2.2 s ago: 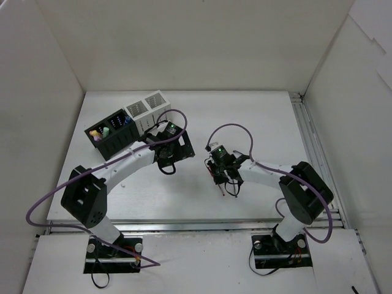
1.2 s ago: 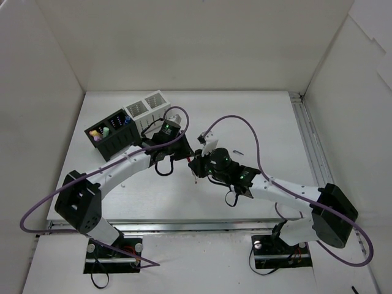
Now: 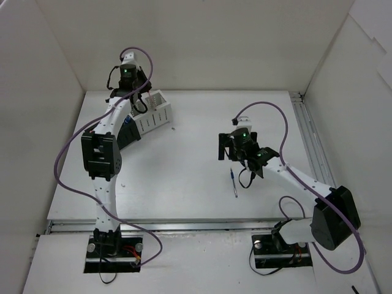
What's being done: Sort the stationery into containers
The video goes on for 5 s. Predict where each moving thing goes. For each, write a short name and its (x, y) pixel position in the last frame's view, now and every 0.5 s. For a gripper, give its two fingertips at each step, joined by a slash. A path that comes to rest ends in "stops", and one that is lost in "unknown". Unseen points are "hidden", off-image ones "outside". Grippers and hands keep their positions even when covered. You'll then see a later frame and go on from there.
red pen: (150, 97) (149, 95) (150, 101) (153, 106) stops
blue pen cap: hidden hidden hidden (238, 153) (238, 153) (225, 155) (202, 161) (192, 173) hidden (193, 175) (193, 175)
robot's left gripper: (149, 83)/(150, 83) (143, 70)/(143, 70) (145, 80)/(145, 79) (136, 85)/(154, 79) (131, 93)/(151, 89) (133, 125)/(152, 122) (165, 150)/(176, 149) (154, 157)/(169, 157) (151, 161)/(166, 164) (172, 113)/(183, 130) (177, 126)/(178, 148)
robot's right gripper: (221, 152)/(241, 151) (225, 152)/(244, 152) (226, 151)/(245, 151) (228, 141)/(245, 138) (234, 155)/(243, 152) (231, 156)/(232, 155) (201, 162)/(202, 161) (193, 176)/(194, 176) (192, 179)/(198, 172) (215, 173)/(234, 166) (231, 168)/(252, 168)

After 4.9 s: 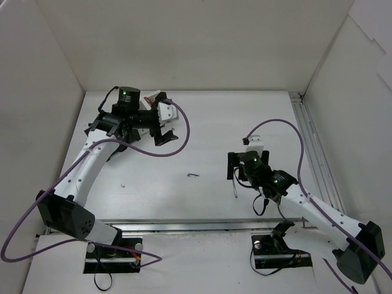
blue pen cap: (193, 175) (193, 175) (193, 175) (193, 177) (190, 183) (190, 183) (190, 183) (190, 183) (190, 183) (191, 182) (189, 178)
robot's left gripper: (175, 114)/(179, 137) (185, 157)/(183, 174) (191, 164)/(190, 177) (195, 172)/(195, 180) (196, 176)/(197, 179) (195, 157)/(201, 165) (180, 116)/(193, 116) (177, 165)/(189, 163) (184, 175)/(192, 174) (188, 181)/(192, 181) (190, 179)/(191, 179)
robot's right gripper: (230, 168)/(251, 168) (230, 174)/(252, 175) (234, 172)/(255, 175) (242, 170)/(264, 175) (246, 172)/(268, 176) (246, 172)/(268, 175) (251, 167)/(273, 175) (247, 173)/(269, 179) (243, 176)/(265, 181) stops

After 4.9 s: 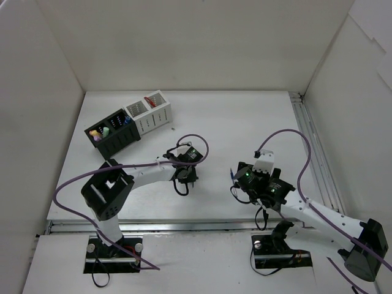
blue pen: (233, 183) (233, 183) (233, 183) (233, 183) (232, 183) (229, 183) (214, 179) (201, 175) (197, 173) stops
blue pen cap: (192, 182) (183, 170) (181, 164) (175, 152) (168, 146) (166, 147) (172, 146) (180, 144) (185, 147) (186, 150) (186, 151)
robot's left gripper: (192, 180)/(192, 180) (182, 169)/(182, 169) (180, 162)/(180, 161) (171, 152)/(171, 152) (165, 147)/(165, 147) (163, 146)/(163, 145) (164, 140)/(165, 140) (179, 142)/(179, 142) (185, 146)/(185, 146) stops
robot's right gripper: (242, 178)/(264, 183) (241, 177)/(264, 180) (240, 177)/(263, 178) (225, 187)/(245, 183) (223, 181)/(236, 181) (225, 177)/(230, 177) (216, 181)/(217, 181) (196, 169)/(196, 169) (190, 165)/(191, 165) stops

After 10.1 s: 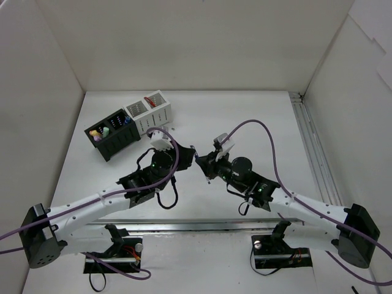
blue pen: (202, 167) (205, 163) (208, 160) (211, 153) (214, 142) (213, 144) (206, 157) (206, 158) (204, 159) stops
blue pen cap: (194, 151) (198, 148) (202, 145) (206, 140) (209, 127) (207, 129) (197, 142) (196, 144) stops
robot's left gripper: (194, 151)/(194, 151) (198, 148)/(198, 148) (202, 146)/(202, 146) (209, 147)/(209, 147) (204, 159)/(204, 159) (177, 153)/(194, 152) (172, 142)/(192, 145) (182, 140)/(199, 143) (190, 139)/(196, 140) stops
robot's right gripper: (197, 159)/(197, 158) (200, 155)/(201, 155) (204, 152)/(204, 152) (208, 147)/(209, 147) (210, 136)/(211, 136) (209, 138)/(209, 137) (200, 151)/(201, 150) (200, 153)/(200, 152) stops

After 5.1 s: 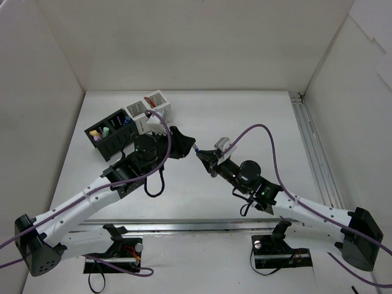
blue pen: (202, 158) (203, 158) (203, 158) (204, 157) (208, 155) (211, 153) (214, 150) (211, 156) (206, 164) hidden hidden
blue pen cap: (194, 145) (195, 145) (195, 145) (197, 143) (201, 141) (204, 139) (208, 137) (205, 143) (200, 151) hidden hidden
robot's left gripper: (189, 138)/(194, 139) (190, 139)/(194, 139) (195, 139)/(195, 139) (195, 139)/(195, 139) (200, 138)/(200, 137) (205, 136)/(205, 136) (211, 134)/(211, 134) (205, 134)/(206, 134) (197, 145)/(198, 145) (164, 128)/(164, 127) (117, 88)/(117, 88)
robot's right gripper: (197, 153)/(198, 153) (198, 153)/(198, 152) (198, 152)/(198, 152) (199, 151)/(200, 151) (203, 149)/(203, 148) (207, 146)/(208, 145) (211, 143)/(211, 143) (208, 144)/(209, 143) (201, 142)/(212, 135) (205, 146)/(226, 135) (213, 148)/(236, 142)

